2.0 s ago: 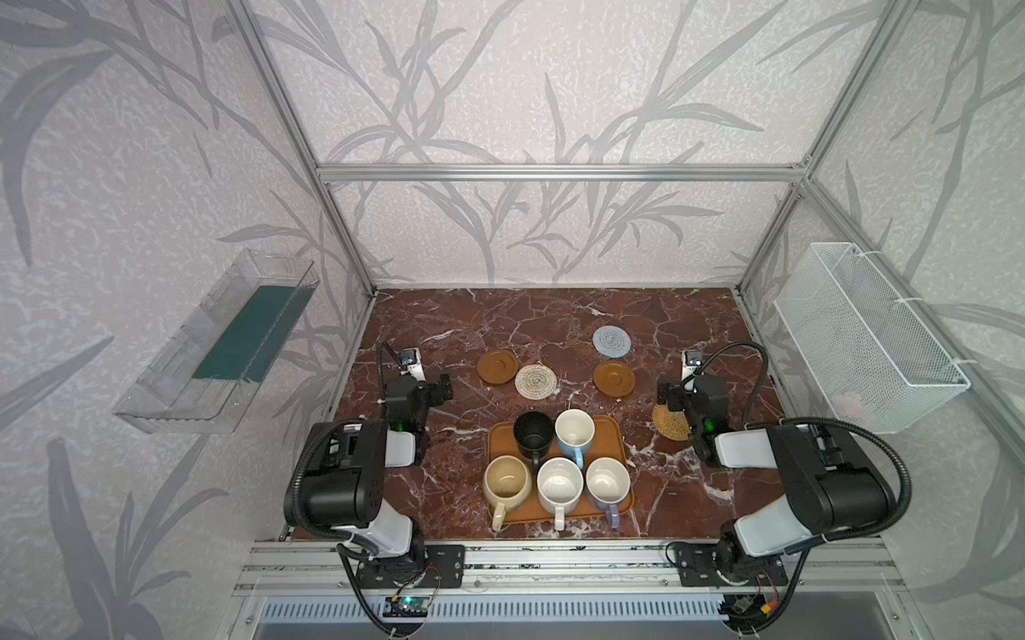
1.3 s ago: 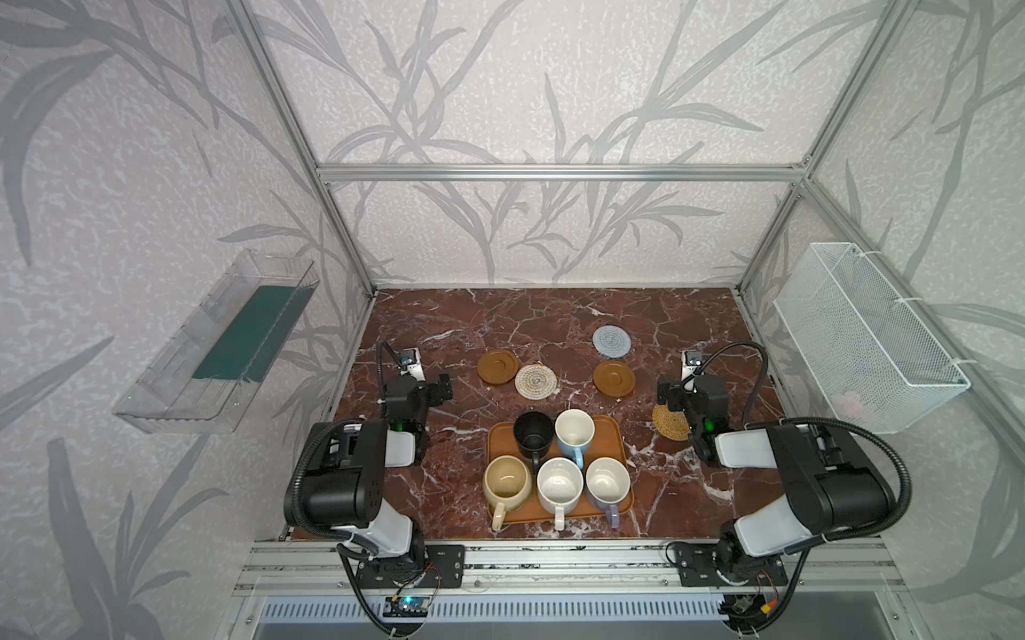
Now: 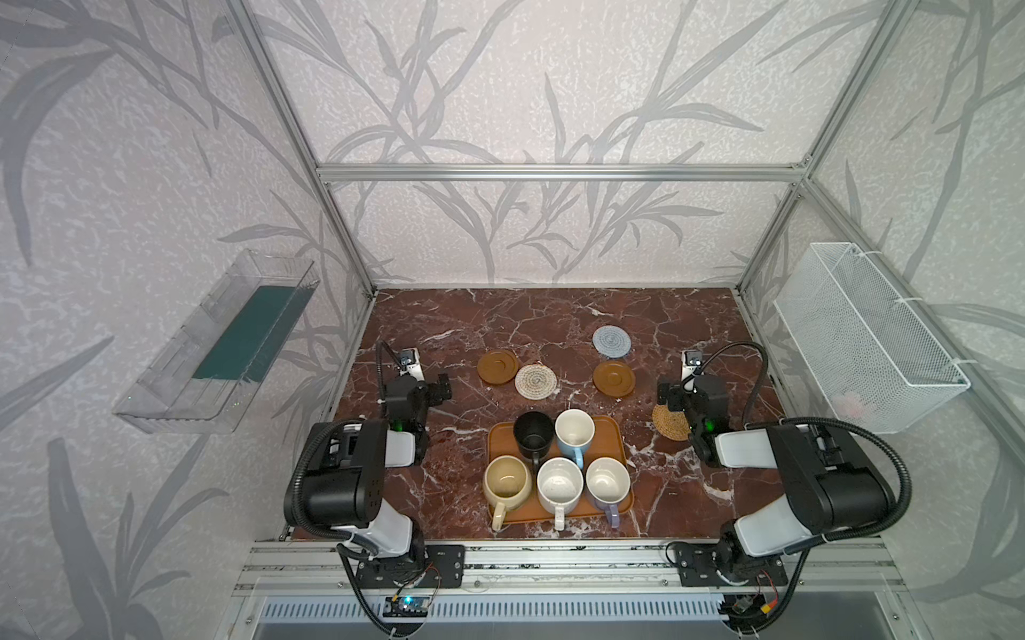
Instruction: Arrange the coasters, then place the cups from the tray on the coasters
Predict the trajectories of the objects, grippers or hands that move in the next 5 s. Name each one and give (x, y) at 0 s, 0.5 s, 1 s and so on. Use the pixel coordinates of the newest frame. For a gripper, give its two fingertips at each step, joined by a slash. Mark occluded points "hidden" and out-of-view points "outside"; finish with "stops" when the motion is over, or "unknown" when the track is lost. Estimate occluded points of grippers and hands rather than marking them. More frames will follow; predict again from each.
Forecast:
brown wooden coaster: (498, 366) (498, 366) (498, 366) (498, 366) (498, 366) (498, 366) (498, 366) (494, 368) (480, 374) stops
robot's left gripper: (404, 374)/(443, 369) (395, 368)/(436, 362) (403, 343)/(440, 329) (449, 346)/(482, 329) (466, 355)/(493, 347) (471, 374)/(495, 370) (474, 372)/(495, 369) (474, 372)/(492, 369) (454, 380)/(471, 376) (452, 381)/(471, 377) (458, 356)/(493, 352)
robot's right gripper: (663, 376)/(703, 375) (667, 368)/(709, 367) (657, 354)/(694, 358) (617, 366)/(652, 368) (597, 367)/(629, 369) (588, 358)/(618, 360) (587, 358)/(618, 360) (584, 360)/(614, 362) (583, 362)/(614, 364) (583, 364)/(614, 366) (593, 355)/(627, 355)

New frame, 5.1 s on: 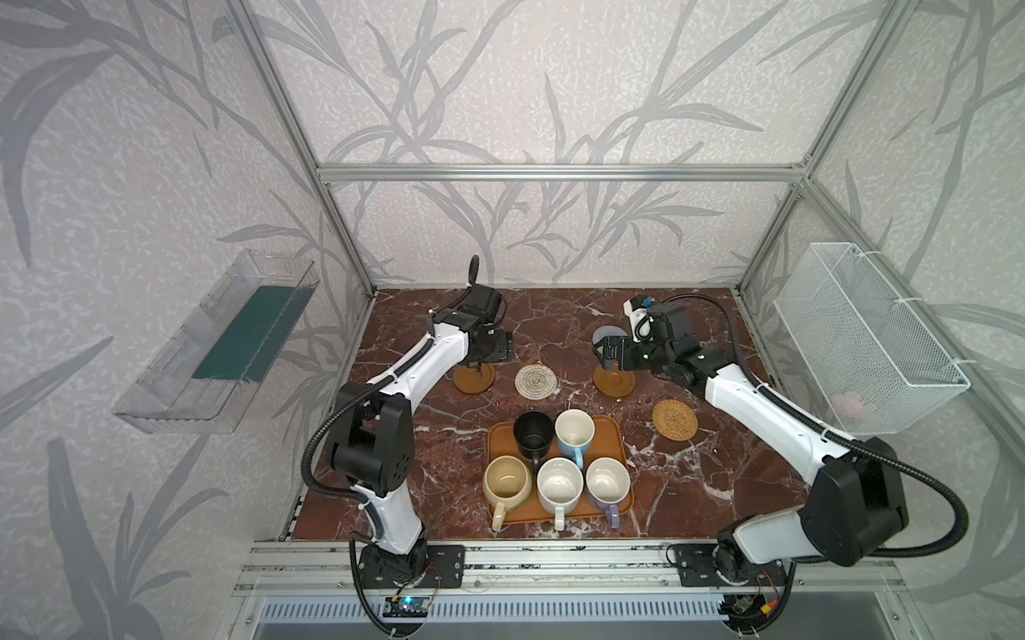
cream patterned coaster: (536, 381) (536, 381) (536, 381) (527, 375) (517, 370) stops
robot's left gripper: (475, 355)/(508, 352) (525, 369)/(555, 371) (529, 379)/(553, 385) (525, 370)/(540, 374) (511, 366)/(527, 368) (515, 374)/(531, 375) (515, 373)/(534, 375) (515, 344)/(544, 345) (515, 350)/(548, 342) (514, 366)/(546, 354) (515, 370)/(546, 357)
robot's right gripper: (593, 349)/(628, 348) (594, 356)/(629, 354) (597, 359)/(632, 357) (599, 362)/(634, 360) (596, 365)/(631, 364) (594, 366)/(628, 366) (596, 367)/(630, 366) (603, 362)/(639, 361) (609, 371)/(645, 371) (602, 374)/(627, 374) (594, 378)/(613, 376)

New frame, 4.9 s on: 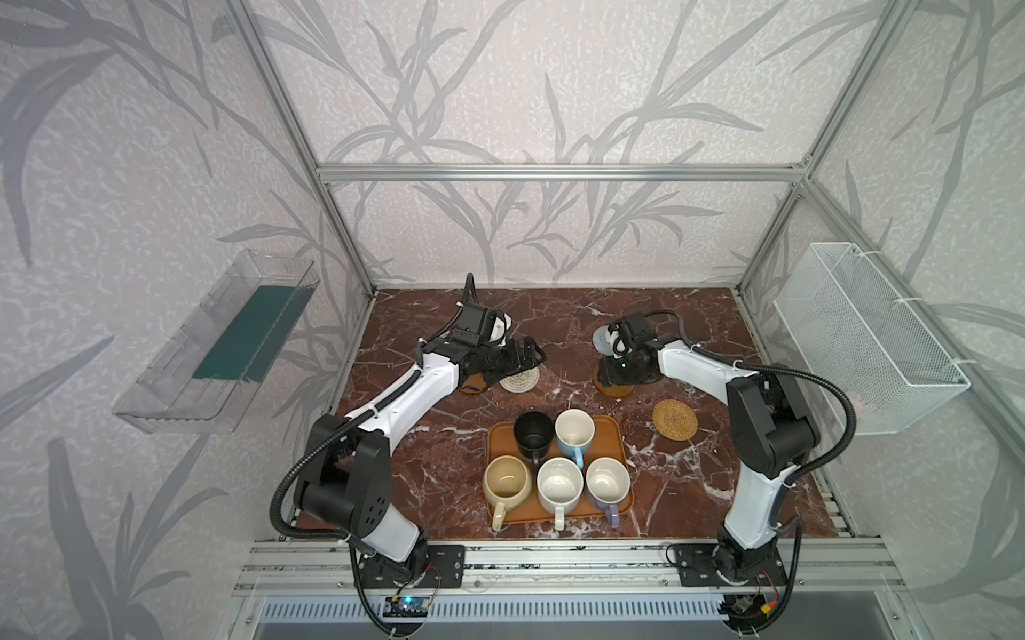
brown wooden coaster: (613, 379) (610, 379) (586, 375) (571, 373) (565, 374) stops
robot's left gripper: (515, 370)/(546, 357) (515, 370)/(546, 356) (512, 373)/(543, 360) (510, 371)/(540, 357) (510, 371)/(540, 357) (510, 371)/(540, 357) (510, 371)/(540, 357) (508, 365)/(539, 351) (523, 352)/(552, 338) (539, 345)/(567, 330) (544, 351)/(572, 336)
robot's right gripper: (597, 379)/(617, 377) (589, 382)/(604, 380) (566, 376)/(579, 373) (552, 378)/(564, 375) (544, 378)/(555, 375) (544, 377)/(555, 374) (542, 374)/(556, 370) (545, 355)/(579, 346) (589, 335)/(620, 332) (601, 332)/(620, 332) (603, 339)/(618, 339)

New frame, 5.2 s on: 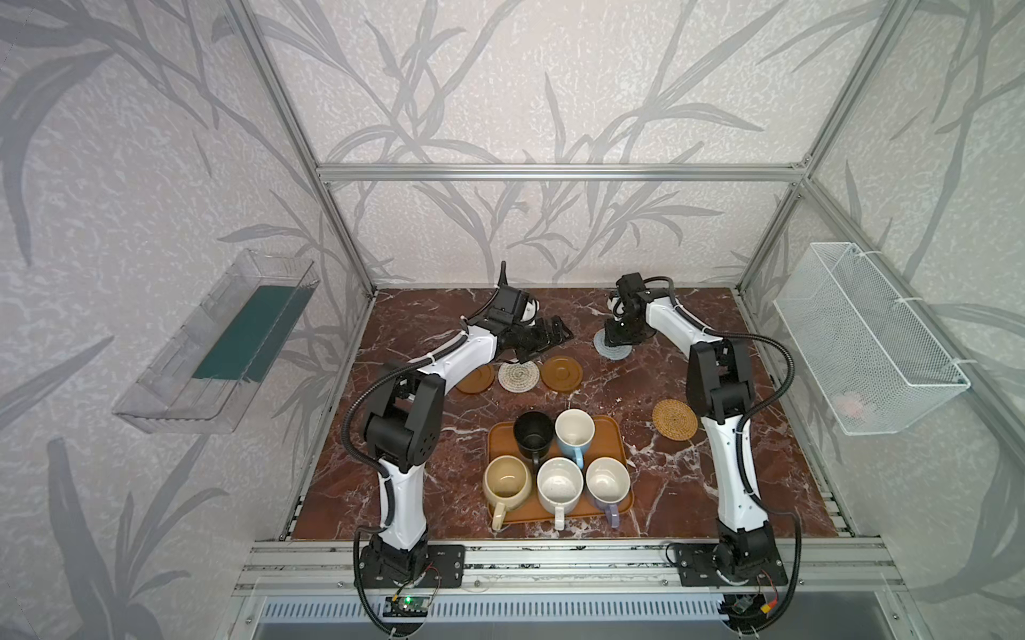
blue-grey coaster: (613, 344) (612, 358) (607, 371) stops
tan woven coaster: (674, 419) (674, 419) (674, 419) (674, 419) (674, 419) (674, 419) (674, 419) (674, 419) (674, 419) (671, 412) (662, 395)
robot's left gripper: (545, 351)/(573, 336) (543, 357)/(571, 341) (540, 355)/(569, 340) (538, 359)/(568, 344) (535, 354)/(565, 340) (516, 370)/(548, 359) (513, 396)/(544, 390) (539, 399)/(570, 396) (572, 350)/(606, 348) (565, 358)/(599, 355) (566, 357)/(600, 353)
robot's right gripper: (604, 344)/(618, 343) (603, 358)/(617, 357) (599, 372)/(613, 371) (596, 374)/(611, 373) (597, 356)/(619, 355) (615, 370)/(655, 368) (637, 405)/(677, 404) (662, 415)/(684, 417) (663, 423)/(681, 424) (658, 416)/(674, 417) (646, 395)/(660, 396)

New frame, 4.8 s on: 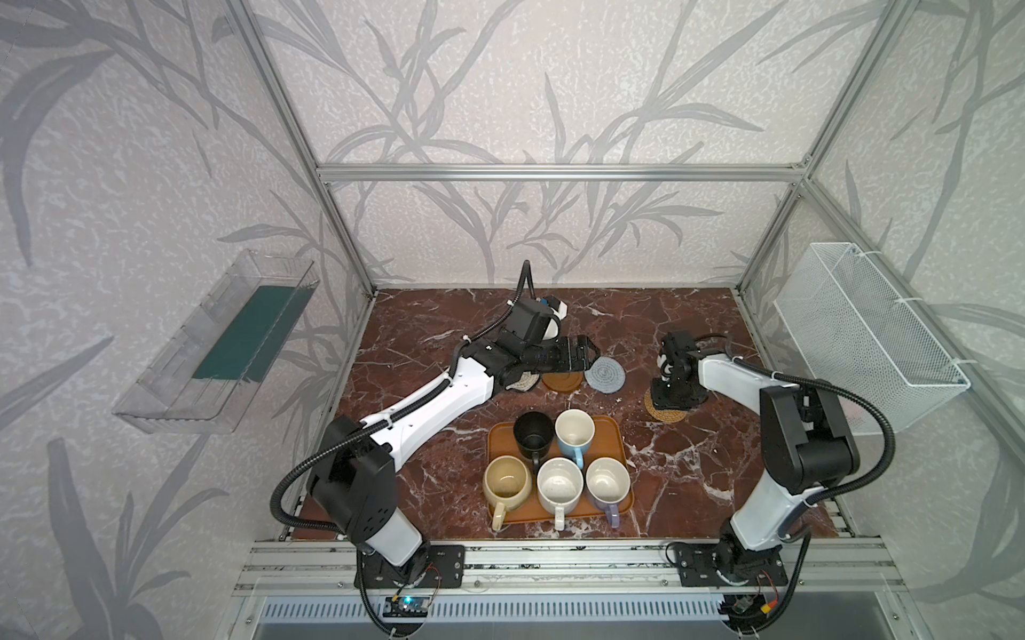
tan woven coaster: (666, 403) (656, 388) (648, 378) stops
robot's left gripper: (566, 357)/(600, 353) (566, 356)/(600, 353) (564, 359)/(598, 355) (562, 360)/(596, 356) (557, 357)/(592, 353) (537, 368)/(573, 364) (513, 401)/(546, 398) (516, 438)/(539, 438) (520, 455)/(541, 457) stops
robot's right gripper: (654, 406)/(668, 406) (640, 388)/(654, 388) (634, 376)/(647, 376) (634, 374)/(647, 374) (633, 360)/(656, 358) (641, 366)/(681, 360) (623, 394)/(659, 390) (612, 408)/(646, 403) (605, 416)/(638, 410) stops

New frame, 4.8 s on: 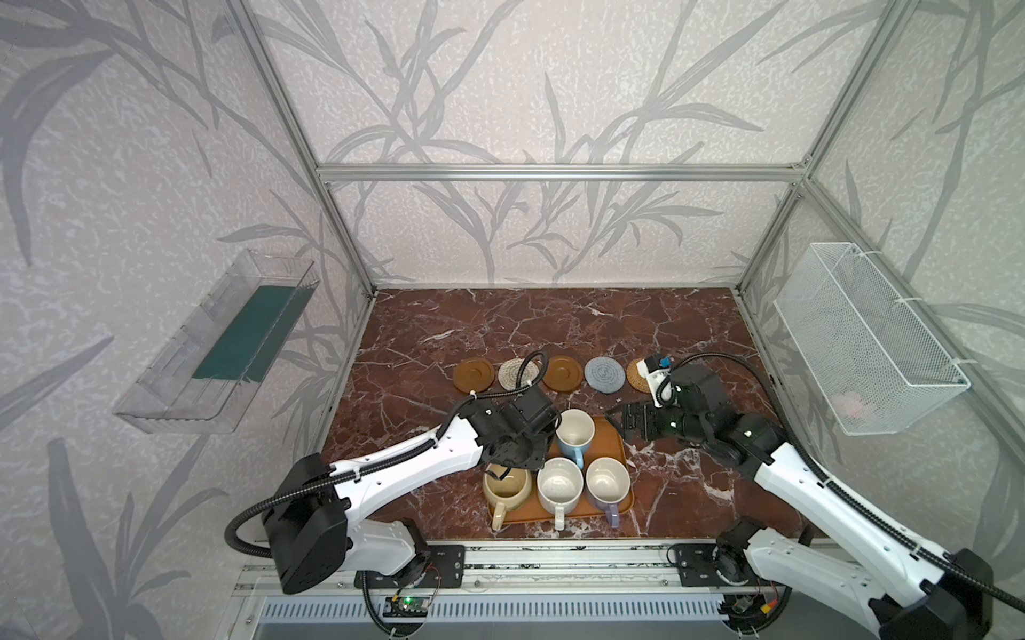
black mug: (533, 434) hidden hidden hidden hidden (533, 413) (525, 400) (509, 382) (493, 366) (477, 350) (472, 354)
robot's left gripper: (524, 455)/(538, 456) (524, 452)/(537, 454) (523, 450)/(534, 451) (525, 449)/(534, 450) (525, 448)/(532, 449) (522, 439)/(529, 440) (515, 420)/(522, 420) (503, 401)/(509, 401) (491, 388)/(497, 388) (473, 375)/(479, 375) (469, 385)/(475, 385)
robot's right gripper: (606, 416)/(638, 410) (606, 417)/(638, 411) (606, 417)/(638, 412) (605, 418)/(638, 413) (605, 418)/(637, 413) (597, 417)/(627, 409) (587, 418)/(617, 407) (574, 403)/(604, 394) (552, 388)/(584, 382) (533, 384)/(564, 379) (535, 386)/(567, 381)

